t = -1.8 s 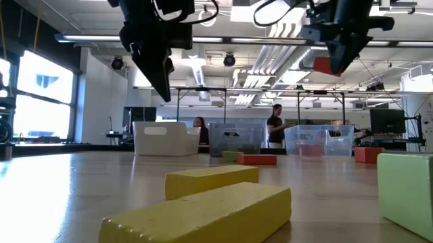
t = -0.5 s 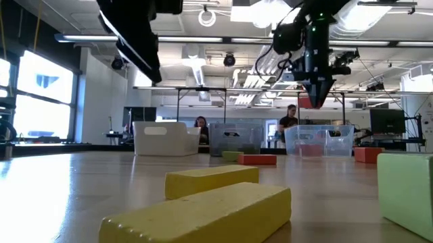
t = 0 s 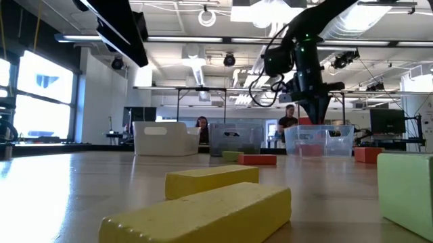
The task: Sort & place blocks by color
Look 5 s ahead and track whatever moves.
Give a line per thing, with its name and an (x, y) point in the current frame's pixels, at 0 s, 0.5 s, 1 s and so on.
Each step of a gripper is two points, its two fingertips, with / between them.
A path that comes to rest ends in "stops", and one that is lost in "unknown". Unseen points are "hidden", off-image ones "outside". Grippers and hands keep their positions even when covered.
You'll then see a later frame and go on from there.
red rectangular block: (309, 122) (309, 122) (305, 131) (302, 140) stops
robot's left gripper: (146, 67)/(139, 50) (82, 69)/(62, 49) (29, 67)/outside outside outside outside outside outside outside outside (66, 162)/(42, 169)
robot's right gripper: (317, 125)/(319, 125) (318, 126)/(321, 125) (316, 126)/(323, 123) (309, 114)/(316, 113) (299, 105)/(307, 105) (273, 90)/(281, 93) (273, 87)/(281, 91) (273, 87)/(281, 91) (268, 74)/(276, 80) (270, 52)/(277, 62) (270, 3)/(275, 22)

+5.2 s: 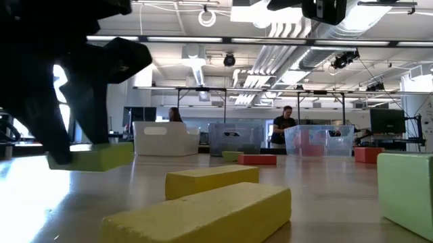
green rectangular block: (91, 157) (137, 115) (183, 73) (229, 31) (233, 32) (237, 40) (248, 65) (248, 81) (251, 88) (244, 100) (243, 124)
robot's left gripper: (104, 155)/(87, 161) (160, 93)/(151, 96) (209, 54)/(205, 56) (227, 30)/(227, 33) (229, 23)/(230, 26) (229, 22)/(230, 25) (221, 30)/(223, 34) (197, 74)/(196, 79) (193, 98)/(191, 101) (194, 103)/(192, 105) (193, 104)/(191, 105)
robot's right gripper: outside/(270, 7) outside/(266, 9) outside/(252, 25) (234, 6)/(248, 32) (236, 21)/(240, 28) (241, 30)/(242, 32) (252, 62)/(254, 63) (249, 78)/(250, 79) (253, 87)/(254, 87) (245, 98)/(246, 98) (244, 122)/(245, 122)

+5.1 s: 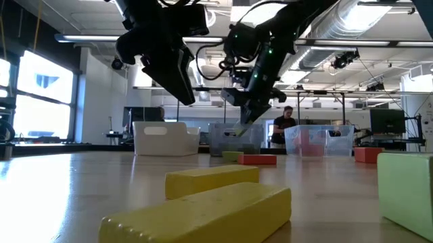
green rectangular block: (242, 128) (249, 150) (249, 150) (249, 150) (249, 150) (249, 150) (249, 150) hidden hidden hidden hidden
robot's left gripper: (193, 104)/(191, 105) (188, 106)/(185, 108) (172, 110)/(168, 112) (153, 110)/(146, 110) (131, 110)/(123, 108) (103, 107)/(91, 102) (65, 103)/(47, 94) (54, 101)/(32, 92) (54, 101)/(33, 91) (55, 101)/(34, 92) (62, 101)/(40, 93)
robot's right gripper: (244, 125)/(245, 125) (243, 123)/(250, 122) (241, 101)/(249, 103) (241, 91)/(248, 97) (251, 75)/(255, 84) (255, 25)/(251, 47) outside/(222, 12) (241, 29)/(208, 46) (250, 146)/(212, 140) (246, 192)/(213, 182) (235, 190)/(227, 188)

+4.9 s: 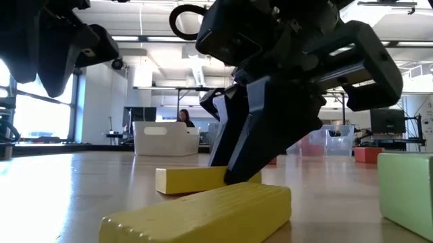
yellow rectangular block: (208, 180) (208, 180) (223, 162) (232, 151) (226, 137) (218, 119) (200, 97) (192, 83) (191, 81) (190, 86) (185, 103)
robot's left gripper: (59, 101)/(36, 93) (95, 105)/(79, 100) (132, 106)/(122, 102) (169, 97)/(166, 90) (171, 108)/(169, 102) (179, 106)/(179, 91) (181, 102)/(182, 84) (185, 95)/(185, 76) (187, 89)/(186, 84) (188, 89)/(187, 86) (181, 111)/(181, 109)
robot's right gripper: (236, 190)/(227, 188) (234, 192)/(228, 190) (241, 174)/(237, 171) (242, 155)/(241, 152) (236, 143)/(236, 139) (226, 124)/(228, 120) (204, 101)/(206, 97) (199, 89)/(201, 84) (197, 88)/(199, 83) (193, 89)/(200, 78) (196, 86)/(204, 73)

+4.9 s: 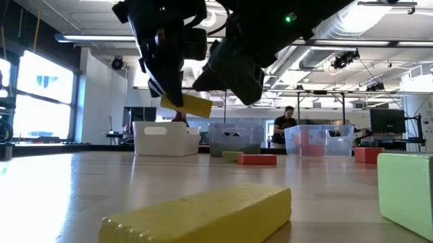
yellow rectangular block: (186, 105) (181, 98) (176, 95) (172, 111) (170, 118) hidden hidden hidden hidden hidden hidden
robot's left gripper: (181, 111)/(181, 109) (178, 99)/(178, 98) (171, 97)/(171, 97) (164, 110)/(165, 110) (166, 120)/(167, 120) (166, 120)/(169, 120) (167, 109)/(170, 108) (161, 80)/(163, 78) (160, 77)/(161, 74) stops
robot's right gripper: (196, 85)/(204, 72) (195, 70)/(204, 60) (200, 96)/(206, 89) (221, 122)/(223, 115) (245, 124)/(246, 117) (251, 119)/(248, 121) (257, 130)/(252, 131) (258, 151)/(254, 149) (258, 159)/(255, 156) (259, 165)/(256, 163) (263, 162)/(262, 161)

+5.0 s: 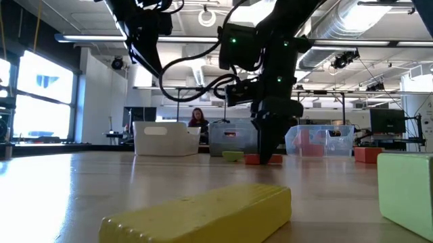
red rectangular block: (302, 140) (302, 140) (302, 140) (302, 140) (302, 140) (302, 140) (302, 140) (304, 143) (306, 147) (309, 150) (309, 150)
flat red block: (263, 159) (278, 139) (292, 118) (302, 102) (312, 103) (318, 112) (316, 116) (315, 127) (314, 140) (313, 150) (313, 150)
robot's left gripper: (160, 77)/(161, 74) (160, 77)/(161, 74) (160, 76)/(161, 73) (161, 73)/(161, 70) (169, 66)/(168, 63) (181, 62)/(179, 59) (192, 83)/(190, 80) (205, 94)/(201, 93) (219, 110)/(215, 111) (225, 107)/(221, 109) (231, 96)/(227, 99)
robot's right gripper: (263, 162)/(262, 161) (278, 144)/(278, 142) (291, 121)/(292, 118) (300, 103)/(302, 100) (309, 105)/(312, 102) (317, 115)/(321, 113) (313, 120)/(318, 118) (312, 120)/(321, 117) (311, 117)/(320, 113) (304, 94)/(315, 92) (301, 85)/(312, 84)

